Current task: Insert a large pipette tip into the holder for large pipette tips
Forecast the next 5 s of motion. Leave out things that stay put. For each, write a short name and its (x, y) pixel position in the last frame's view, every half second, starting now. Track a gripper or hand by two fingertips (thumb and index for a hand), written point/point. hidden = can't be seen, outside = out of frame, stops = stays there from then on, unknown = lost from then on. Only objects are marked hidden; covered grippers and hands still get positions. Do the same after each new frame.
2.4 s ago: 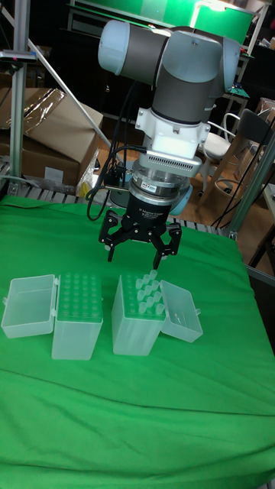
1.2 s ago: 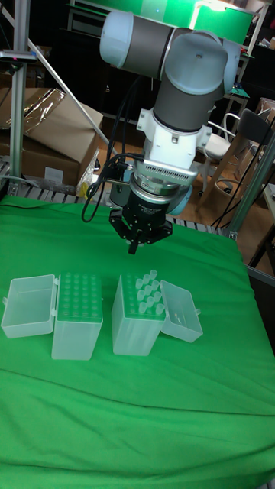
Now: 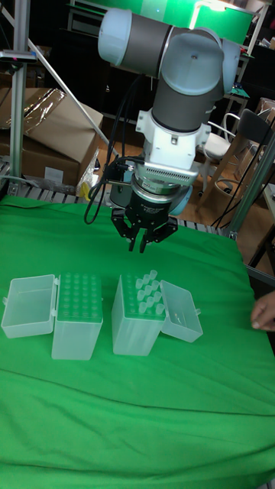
large translucent pipette tip: (147, 293) (147, 293) (147, 293) (147, 293) (147, 293) (147, 293) (147, 293) (147, 293) (147, 293) (149, 289) (154, 283)
black two-finger gripper: (131, 251)/(141, 252) (136, 252)/(147, 254) (143, 257)/(154, 258) (146, 258)/(158, 259) (147, 258)/(160, 259) (148, 257)/(162, 259) (148, 262)/(162, 264) (146, 270)/(160, 271) (146, 273)/(157, 274) (151, 269)/(159, 270) (157, 262)/(165, 264)
human hand: (254, 326)/(252, 322) (248, 331)/(245, 332) (232, 326)/(230, 331) (224, 317)/(222, 324) (214, 307)/(209, 315) (204, 298)/(196, 306) (198, 297)/(189, 305) (190, 298)/(183, 307) (187, 300)/(180, 309) (189, 301)/(181, 308) (191, 303)/(183, 309)

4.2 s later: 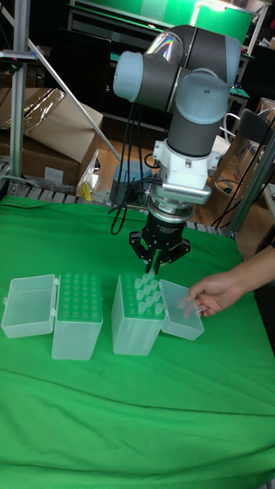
large translucent pipette tip: (147, 293) (151, 287) (156, 281) (159, 271) (161, 257) (162, 245) (162, 248) (161, 250) (153, 246) (140, 238) (132, 233)
large translucent pipette tip: (140, 297) (142, 298) (144, 298) (145, 298) (145, 297) (144, 296) (145, 297) (146, 298) stops
translucent pipette tip holder with hinged lid: (153, 314) (154, 315) (155, 315) (155, 315) (156, 314) (156, 313) (157, 314) stops
black two-finger gripper: (147, 272)/(156, 274) (153, 266)/(161, 267) (160, 260)/(167, 261) (163, 248)/(170, 249) (165, 232)/(173, 234) (167, 219)/(174, 221) (167, 221)/(174, 223) (166, 223)/(174, 225) (158, 218)/(165, 220) (144, 209)/(151, 211) (136, 204)/(143, 206)
human hand: (188, 300)/(180, 307) (190, 302)/(182, 308) (191, 304)/(183, 309) (190, 303)/(184, 309) (187, 300)/(184, 307) (184, 298)/(185, 306) (185, 298)/(187, 307) (185, 299)/(188, 308) (186, 299)/(189, 309) (187, 298)/(190, 309) (188, 297)/(190, 308)

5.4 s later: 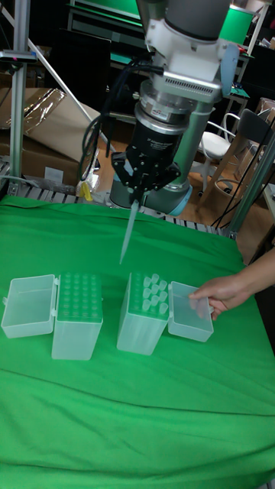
large translucent pipette tip: (128, 232) (116, 236) (103, 240) (94, 242) (91, 243) (87, 243) (84, 245) (80, 247) (75, 248) (69, 250) (69, 250)
translucent pipette tip holder with hinged lid: (58, 314) (58, 314) (58, 314) (58, 314) (58, 314) (58, 314) (58, 314) (58, 314) (55, 314) (51, 314) (50, 314)
black two-finger gripper: (132, 203)/(139, 204) (118, 207)/(126, 208) (105, 211)/(113, 212) (96, 214)/(104, 215) (92, 214)/(101, 215) (89, 214)/(97, 215) (85, 215)/(93, 217) (81, 217)/(90, 218) (78, 219)/(86, 220) (75, 221)/(83, 222) (75, 221)/(83, 222)

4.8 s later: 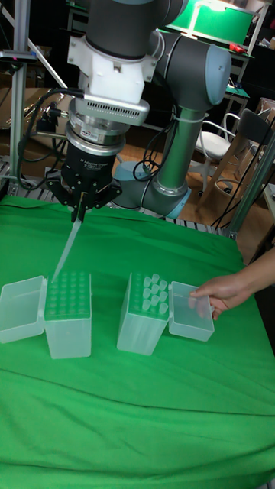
large translucent pipette tip: (67, 250) (72, 249) (77, 248) (80, 248) (79, 250) (77, 252) (75, 258) (71, 274) (68, 289) (66, 298) (66, 298)
large translucent pipette tip: (148, 297) (148, 297) (148, 297) (148, 297) (148, 297) (148, 297) (148, 297) (148, 297) (148, 297) (148, 294) (148, 284)
translucent pipette tip holder with hinged lid: (159, 314) (159, 314) (159, 314) (159, 314) (159, 314) (159, 314) (159, 314) (160, 313) (160, 313) (159, 309) (158, 299)
translucent pipette tip holder with hinged lid: (49, 314) (53, 314) (56, 314) (58, 314) stops
black two-finger gripper: (73, 221)/(81, 223) (78, 220)/(86, 221) (82, 219)/(90, 220) (85, 219)/(93, 220) (83, 221)/(90, 222) (80, 223)/(88, 224) (77, 229)/(86, 230) (72, 243)/(85, 243) (66, 257)/(83, 256) (70, 264)/(88, 262) (87, 261)/(104, 260)
human hand: (191, 294)/(190, 306) (191, 295)/(190, 307) (190, 296)/(189, 308) (191, 296)/(188, 308) (194, 296)/(188, 307) (197, 295)/(187, 306) (197, 294)/(187, 306) (195, 291)/(186, 306) (192, 288)/(186, 306) (190, 283)/(185, 302) (189, 274)/(183, 292)

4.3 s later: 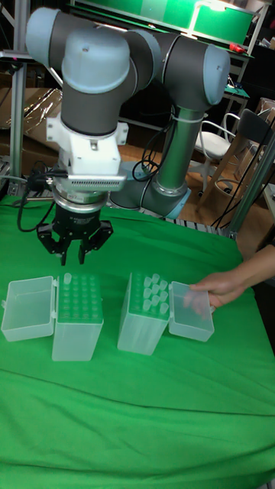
large translucent pipette tip: (148, 297) (148, 288) (148, 278) (148, 269) (148, 268) (149, 268) (148, 274) (148, 286) (146, 290) (145, 293) (145, 293)
translucent pipette tip holder with hinged lid: (160, 313) (159, 303) (158, 293) (157, 282) (157, 282) (158, 281) (159, 288) (160, 300) (160, 305) (159, 307) (159, 307)
black two-finger gripper: (63, 265)/(82, 263) (80, 262)/(97, 261) (98, 260)/(113, 259) (115, 257)/(128, 256) (128, 255)/(142, 254) (141, 253)/(156, 251) (147, 253)/(162, 252) (148, 254)/(163, 253) (148, 260)/(163, 260) (147, 268)/(162, 268) (147, 268)/(161, 268)
human hand: (191, 287)/(186, 306) (189, 278)/(184, 296) (188, 269)/(182, 287) (186, 260)/(180, 277) (188, 259)/(181, 276) (189, 259)/(182, 275) (190, 264)/(183, 280) (190, 272)/(183, 289) (188, 275)/(181, 291) (185, 276)/(178, 292) (185, 276)/(178, 292)

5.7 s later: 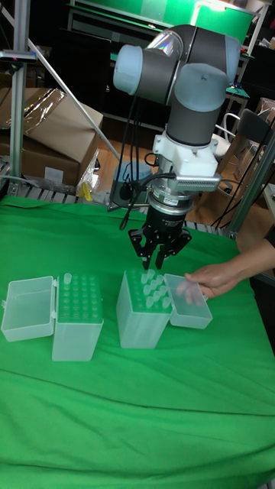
large translucent pipette tip: (145, 293) (145, 293) (146, 293) (146, 294) (147, 294) (147, 293) (148, 291) (148, 286) (147, 282) (151, 267) (157, 246)
black two-finger gripper: (146, 269)/(159, 269) (146, 271)/(158, 271) (146, 273)/(159, 273) (147, 274)/(161, 274) (147, 275)/(163, 275) (149, 275)/(160, 275) (150, 273)/(159, 274) (151, 268)/(159, 269) (151, 264)/(159, 264) (155, 248)/(163, 249) (162, 225)/(170, 226)
human hand: (186, 275)/(178, 292) (186, 275)/(178, 292) (186, 276)/(179, 292) (186, 276)/(179, 293) (187, 276)/(180, 293) (187, 276)/(180, 293) (188, 275)/(182, 293) (191, 275)/(185, 291) (193, 274)/(188, 290) (194, 273)/(189, 288) (194, 272)/(188, 286)

